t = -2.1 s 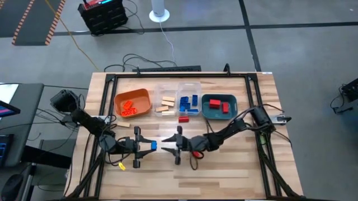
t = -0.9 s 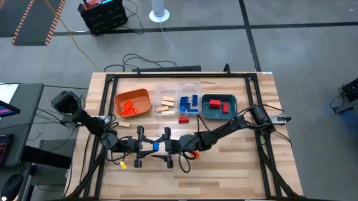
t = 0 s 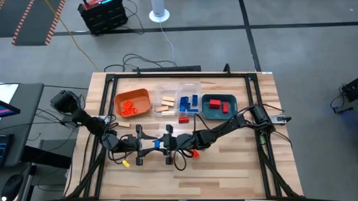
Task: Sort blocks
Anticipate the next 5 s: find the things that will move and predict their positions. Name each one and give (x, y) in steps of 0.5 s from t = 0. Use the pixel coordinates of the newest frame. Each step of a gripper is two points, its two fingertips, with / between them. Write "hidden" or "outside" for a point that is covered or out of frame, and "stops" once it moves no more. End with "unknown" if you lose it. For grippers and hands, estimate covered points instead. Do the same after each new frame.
blue block: (157, 144) (163, 139) (176, 121) (181, 111) stops
robot's left gripper: (158, 139)/(159, 147) (151, 130)/(153, 141) (148, 128)/(150, 139) (149, 128)/(151, 139) (149, 129)/(151, 140) stops
robot's right gripper: (153, 149)/(153, 142) (159, 144)/(160, 137) (176, 121)/(179, 116) (185, 111)/(190, 106) (181, 116)/(185, 109) (182, 134)/(183, 126) (181, 128)/(183, 120) (185, 125)/(186, 118) (185, 132)/(186, 124) (180, 131)/(182, 123) (174, 129)/(178, 122)

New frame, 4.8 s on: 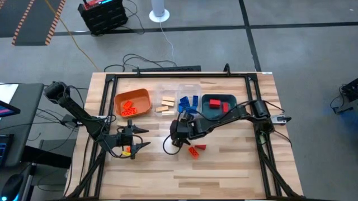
red triangular block: (201, 147) (201, 147) (201, 147) (201, 147) (201, 147) (201, 147) (201, 147) (201, 147) (201, 147) (205, 132) (209, 117)
robot's right gripper: (175, 131)/(179, 124) (175, 129)/(180, 123) (176, 131)/(179, 127) (197, 115)/(201, 110) (213, 114)/(217, 110) (214, 114)/(218, 107) (200, 142)/(203, 133) (200, 150)/(203, 142) (202, 148)/(204, 143) (203, 136)/(206, 131) (217, 107)/(222, 103)

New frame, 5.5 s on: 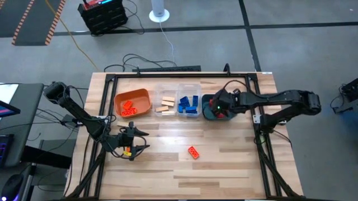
red triangular block: (213, 103) hidden (223, 108) stops
small orange brick: (129, 150) (129, 150) hidden (129, 150) hidden (130, 146) (133, 129) (133, 113) stops
robot's left gripper: (149, 135)/(150, 146) (150, 140)/(149, 150) (139, 149)/(140, 160) (126, 146)/(130, 156) (128, 144)/(131, 153) (129, 145)/(131, 151) (133, 131)/(136, 135) (131, 110)/(134, 113) (124, 106)/(129, 112) (133, 119)/(133, 129) (127, 125)/(125, 133)
robot's right gripper: (217, 101)/(223, 97) (208, 111)/(213, 105) (197, 141)/(200, 133) (182, 142)/(186, 133) (179, 145)/(182, 136) (180, 145)/(183, 136) (180, 143)/(183, 134) (175, 141)/(178, 132) stops

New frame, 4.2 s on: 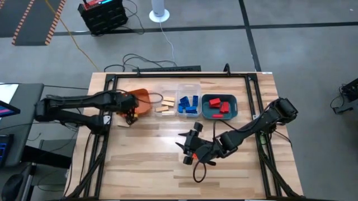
plain wooden block: (124, 124) hidden hidden (124, 124) (124, 125) (124, 126) hidden hidden hidden hidden (168, 103)
robot's left gripper: (127, 106)/(132, 113) (129, 124)/(129, 133) (127, 124)/(125, 132) (128, 123)/(126, 130) (126, 125)/(124, 131) (132, 127)/(130, 131) (161, 125)/(160, 129) (171, 103)/(171, 106) (168, 100)/(168, 105) (167, 103)/(168, 110) (151, 111)/(152, 118)
robot's right gripper: (176, 142)/(179, 134) (175, 142)/(178, 134) (175, 143)/(178, 135) (175, 144)/(178, 135) (175, 144)/(178, 135) (176, 144)/(179, 135) (179, 144)/(182, 135) (188, 148)/(191, 139) (192, 147)/(195, 138) (188, 152)/(192, 143) (192, 153)/(197, 147)

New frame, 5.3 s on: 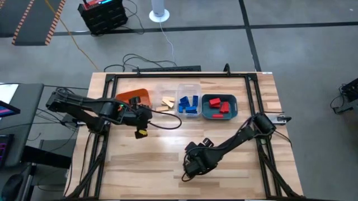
long orange brick: hidden hidden hidden hidden hidden hidden (161, 160) (153, 145) (143, 127) (132, 108) hidden
robot's left gripper: (149, 113)/(151, 121) (145, 115)/(147, 123) (144, 116)/(146, 123) (143, 116)/(145, 124) (148, 131)/(148, 138) (159, 149)/(156, 156) (158, 156)/(154, 162) (159, 157)/(155, 164) (156, 154)/(154, 157) (133, 112)/(134, 115) (128, 101)/(131, 105)
robot's right gripper: (191, 153)/(196, 147) (193, 158)/(198, 151) (192, 157)/(198, 147) (192, 157)/(198, 149) (191, 154)/(194, 148) (167, 163)/(168, 156) (162, 166)/(163, 159) (158, 163)/(158, 156) (158, 163)/(159, 153) (186, 144)/(190, 133) (195, 138)/(199, 129)

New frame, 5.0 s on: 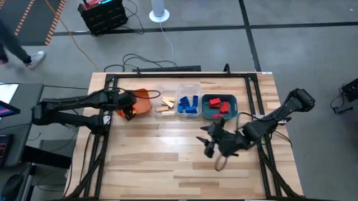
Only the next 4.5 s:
robot's left gripper: (128, 101)/(131, 105) (140, 105)/(144, 114) (144, 122)/(145, 130) (133, 127)/(132, 133) (131, 133)/(130, 138) stops
robot's right gripper: (195, 138)/(199, 129) (206, 134)/(208, 125) (213, 120)/(214, 113) (233, 108)/(233, 103) (239, 104)/(239, 100) (230, 110)/(231, 106) (221, 119)/(222, 115) (221, 122)/(221, 118) stops

